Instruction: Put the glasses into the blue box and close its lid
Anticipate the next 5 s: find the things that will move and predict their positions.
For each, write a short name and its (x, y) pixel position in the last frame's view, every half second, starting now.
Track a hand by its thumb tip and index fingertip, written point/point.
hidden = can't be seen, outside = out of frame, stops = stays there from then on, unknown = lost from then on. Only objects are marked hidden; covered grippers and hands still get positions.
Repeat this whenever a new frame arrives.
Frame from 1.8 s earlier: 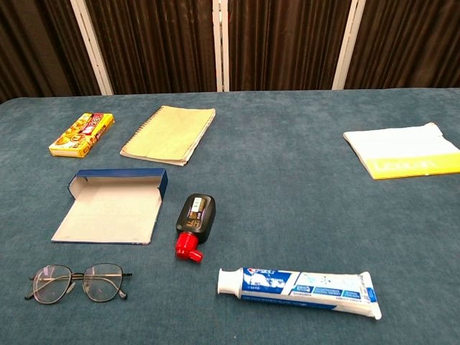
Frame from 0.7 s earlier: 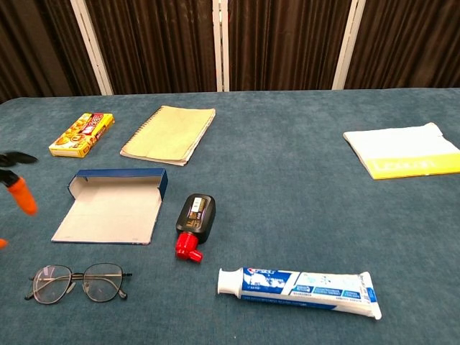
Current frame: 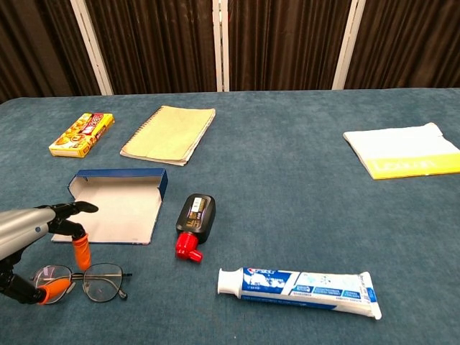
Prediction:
thin metal-framed glasses: (78, 282) (78, 283) (78, 285) (81, 255) (87, 216) (98, 183) (105, 186) (110, 195) (111, 199) stops
left robot hand: (69, 282)/(86, 268) (73, 281)/(86, 272) (77, 279)/(84, 277) (77, 249)/(83, 247) (82, 211)/(87, 209) (94, 178)/(98, 177) (104, 182)/(107, 181) (108, 194)/(117, 157) (109, 206)/(129, 132) (108, 213)/(137, 140) (113, 205)/(141, 137)

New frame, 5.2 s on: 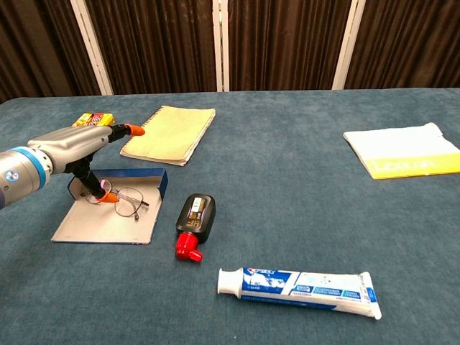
thin metal-framed glasses: (114, 197) (116, 193) (116, 193) (119, 189) stops
left robot hand: (117, 199)/(144, 132) (124, 190)/(147, 123) (114, 196)/(140, 131) (116, 191)/(140, 126) (117, 185)/(137, 121) (85, 194)/(116, 120) (74, 233)/(103, 193) (93, 248)/(115, 215) (100, 246)/(120, 216) (102, 246)/(121, 218) (104, 246)/(120, 218)

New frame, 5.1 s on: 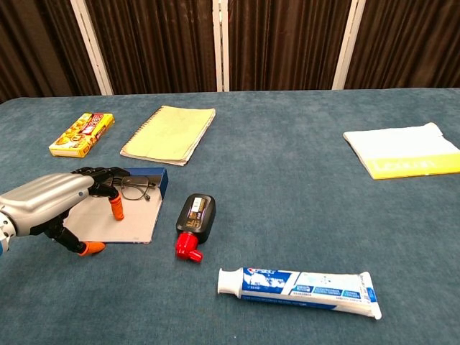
thin metal-framed glasses: (117, 187) (123, 177) (123, 177) (123, 177) (112, 191) (88, 213) hidden hidden hidden hidden hidden
blue box with flap lid: (114, 203) (119, 189) (121, 183) (121, 182) (110, 194) (84, 216) (76, 228) (83, 232) stops
left robot hand: (104, 246)/(120, 218) (102, 221)/(117, 210) (104, 206)/(117, 198) (108, 203)/(119, 197) (87, 205)/(93, 202) (52, 216)/(58, 216) (51, 221)/(68, 201) (73, 218)/(108, 166) (54, 242)/(113, 165) (61, 250)/(113, 187) (68, 252)/(104, 215)

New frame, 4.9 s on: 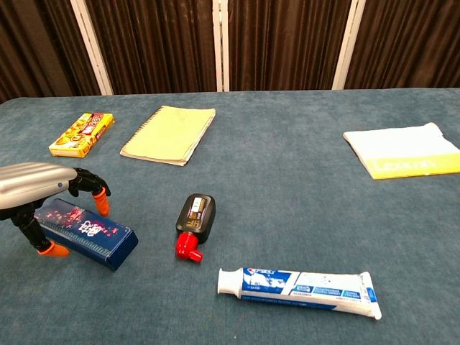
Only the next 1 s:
left robot hand: (68, 252)/(105, 215) (72, 249)/(100, 216) (31, 202)/(78, 112)

